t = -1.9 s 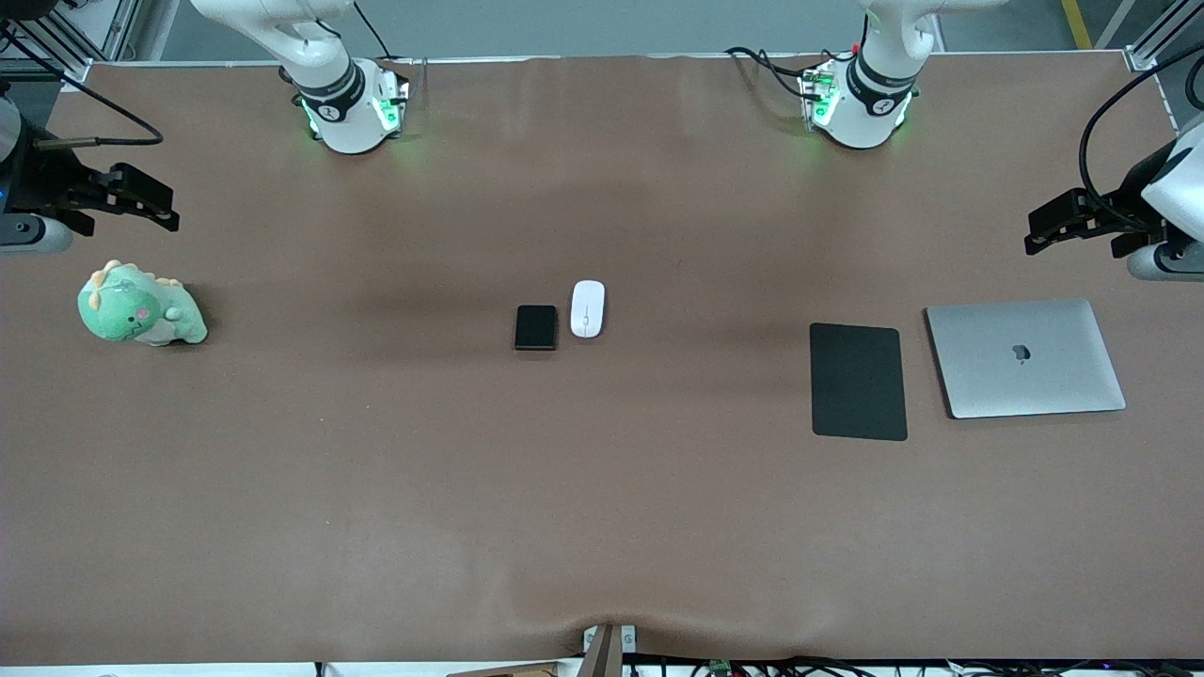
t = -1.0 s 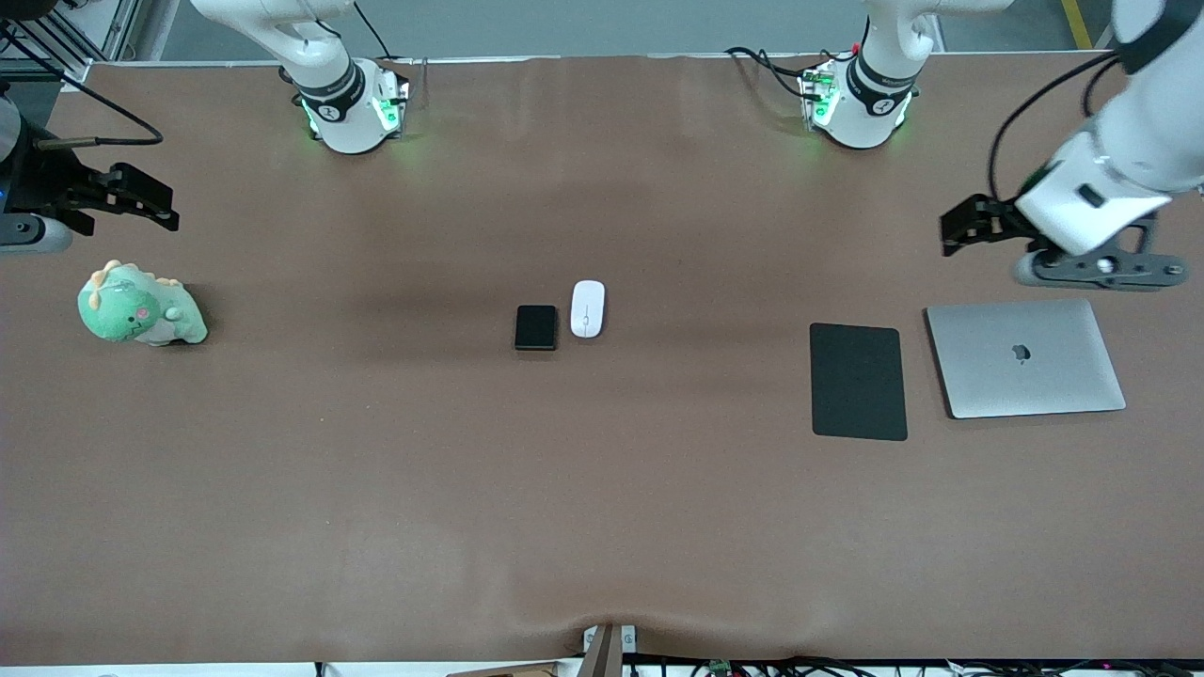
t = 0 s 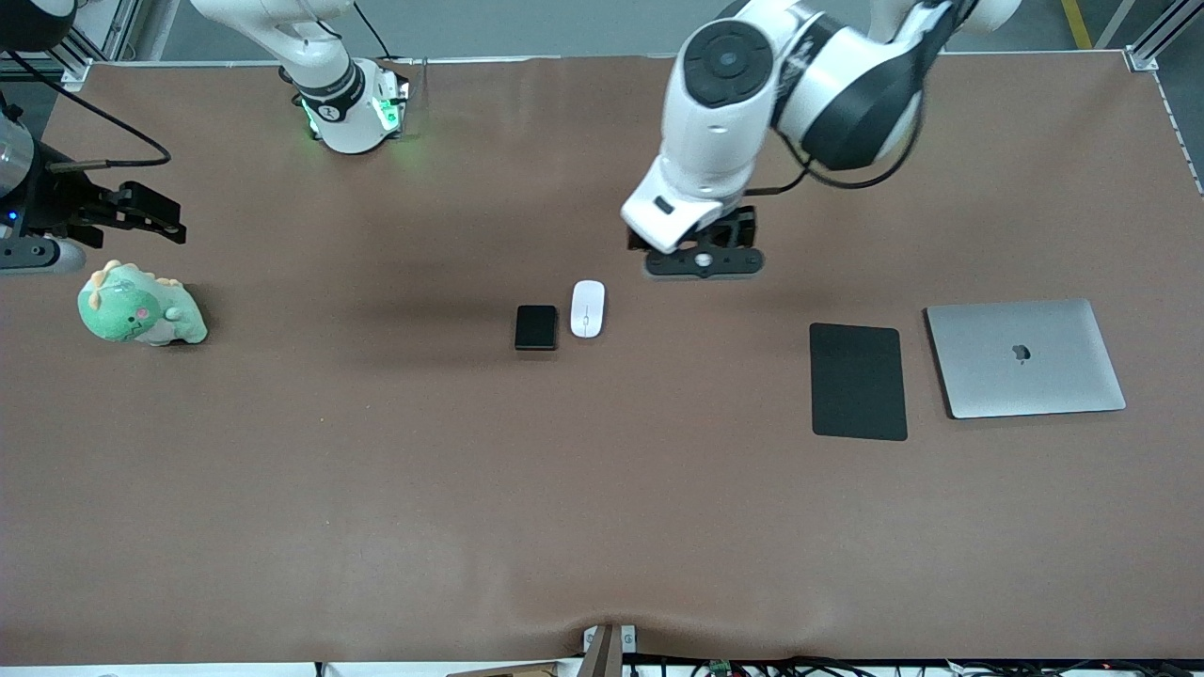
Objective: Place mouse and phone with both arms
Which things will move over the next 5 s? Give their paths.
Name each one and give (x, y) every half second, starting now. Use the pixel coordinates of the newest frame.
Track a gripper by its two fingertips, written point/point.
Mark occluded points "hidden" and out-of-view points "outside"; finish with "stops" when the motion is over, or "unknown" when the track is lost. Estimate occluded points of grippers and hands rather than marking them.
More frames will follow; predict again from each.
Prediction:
robot's left gripper: (655, 256)/(721, 254) (571, 283)/(630, 282) (557, 306)/(611, 305) (552, 315)/(603, 315) (560, 314)/(608, 314) (563, 310)/(610, 310) (563, 308)/(609, 308) (564, 310)/(610, 311) (570, 313)/(611, 313) stops
robot's right gripper: (106, 241)/(182, 237) (123, 257)/(196, 253) (145, 272)/(215, 267) (205, 304)/(267, 297) (241, 308)/(301, 302) (263, 308)/(320, 305) (298, 310)/(356, 309) (317, 322)/(374, 321) (326, 322)/(383, 321) (332, 323)/(389, 323) (382, 329)/(439, 329)

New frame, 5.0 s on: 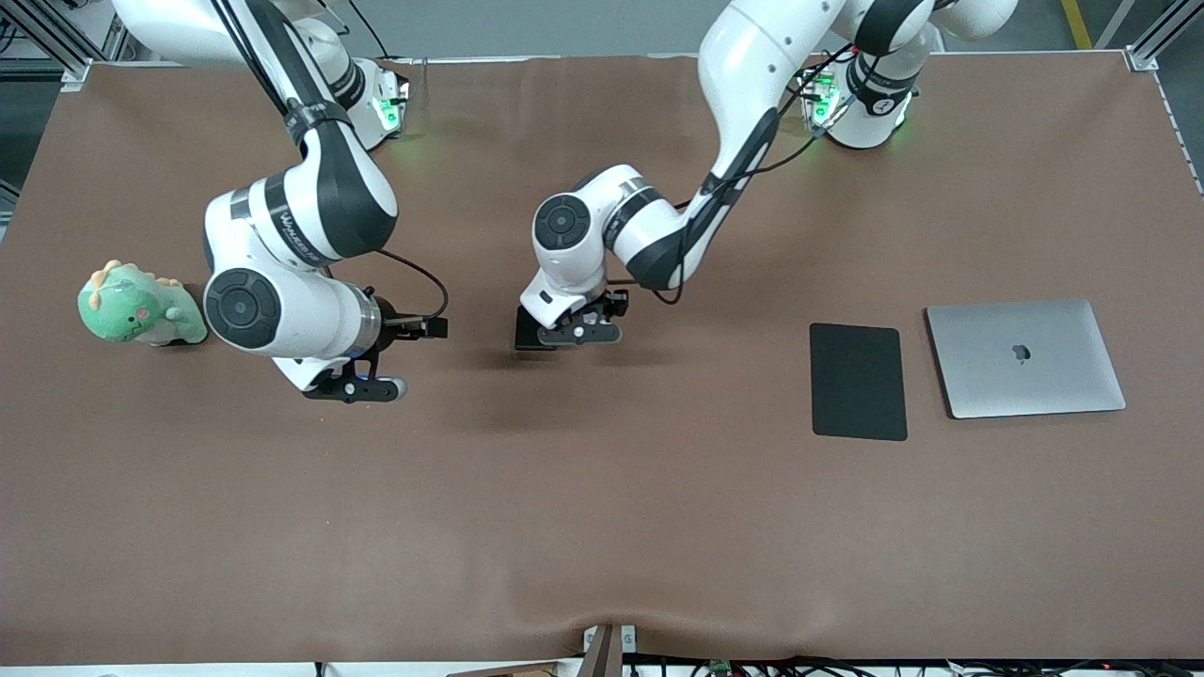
white computer mouse: hidden hidden (759, 388) (835, 400) (875, 396) (874, 381) (860, 381) (852, 387) stops
small black phone: (536, 327) (536, 327) (536, 327) (536, 327) (536, 327) (536, 327) (536, 327) (533, 325) (486, 329) (427, 327) (370, 324)
robot's left gripper: (573, 318)/(604, 317) (637, 369)/(673, 361) (752, 410)/(790, 398) (837, 423)/(877, 415) (868, 414)/(908, 413) (854, 384)/(891, 388) (843, 385)/(877, 390) (834, 390)/(867, 395) (837, 392)/(873, 398) (833, 392)/(883, 400) (856, 388)/(911, 396)
robot's right gripper: (382, 328)/(438, 329) (408, 341)/(463, 340) (460, 343)/(511, 343) (491, 344)/(539, 345) (508, 335)/(555, 338) (515, 331)/(560, 333) (519, 331)/(557, 333) (514, 327)/(553, 330) (465, 331)/(505, 337) (405, 330)/(446, 336) (349, 326)/(390, 331)

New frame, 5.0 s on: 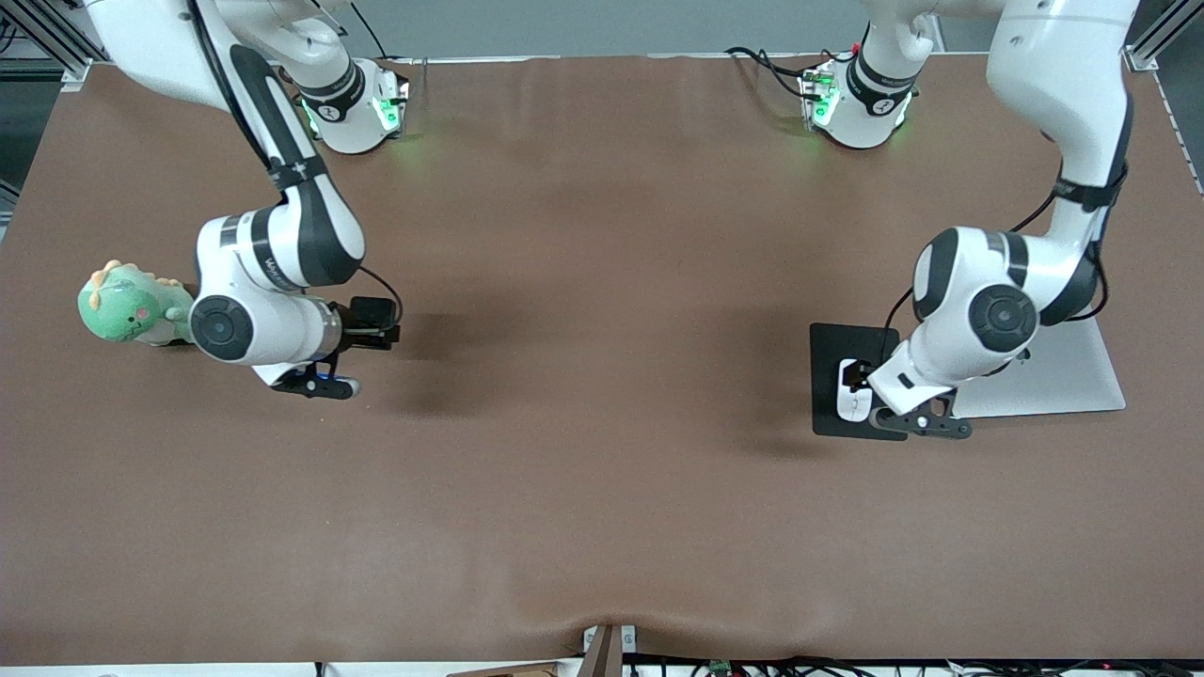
small black phone: (371, 323) (312, 329) (286, 329) stops
robot's left gripper: (856, 388)/(911, 396) (905, 368)/(969, 374) (972, 315)/(1045, 317) (1004, 242)/(1084, 243) (1018, 197)/(1102, 203) (1023, 203)/(1108, 210) (1016, 210)/(1098, 217) stops
robot's right gripper: (350, 326)/(391, 331) (295, 335)/(334, 336) (268, 335)/(306, 336) (259, 334)/(296, 335) (261, 335)/(297, 335) (248, 331)/(293, 331) (211, 325)/(263, 321) (181, 344)/(239, 337) (158, 338)/(223, 327) (108, 321)/(182, 308) (42, 260)/(125, 249)

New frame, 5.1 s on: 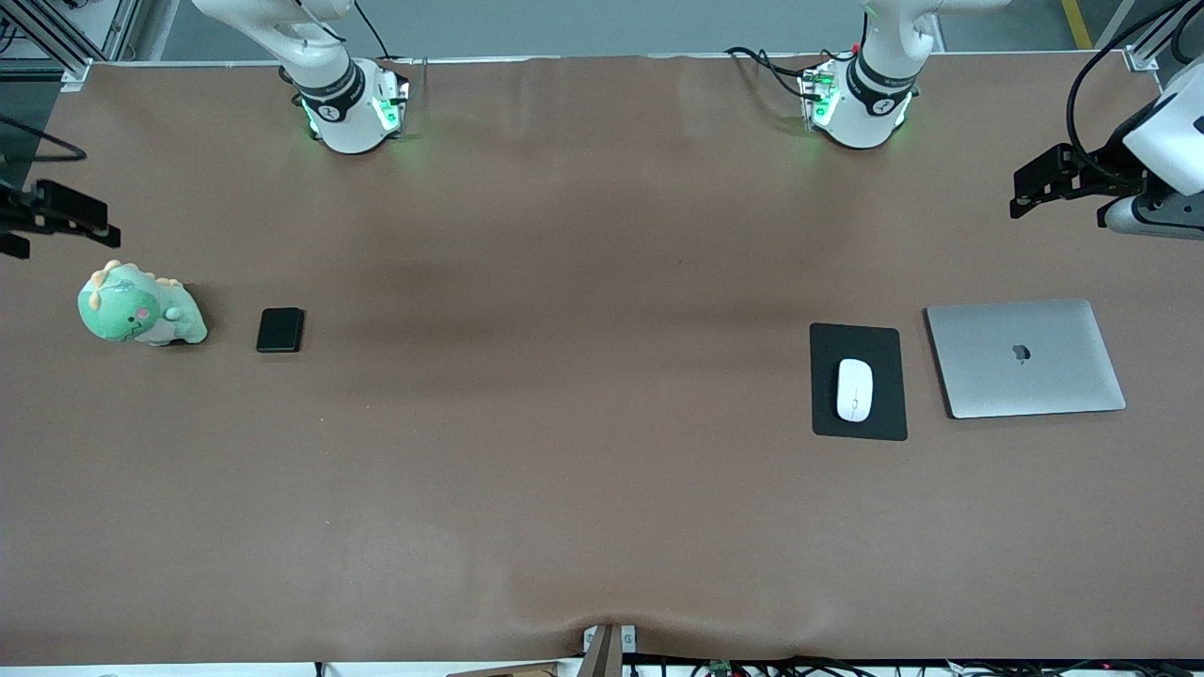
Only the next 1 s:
robot's right gripper: (35, 251)/(118, 240) (35, 226)/(116, 209) (30, 229)/(114, 207)

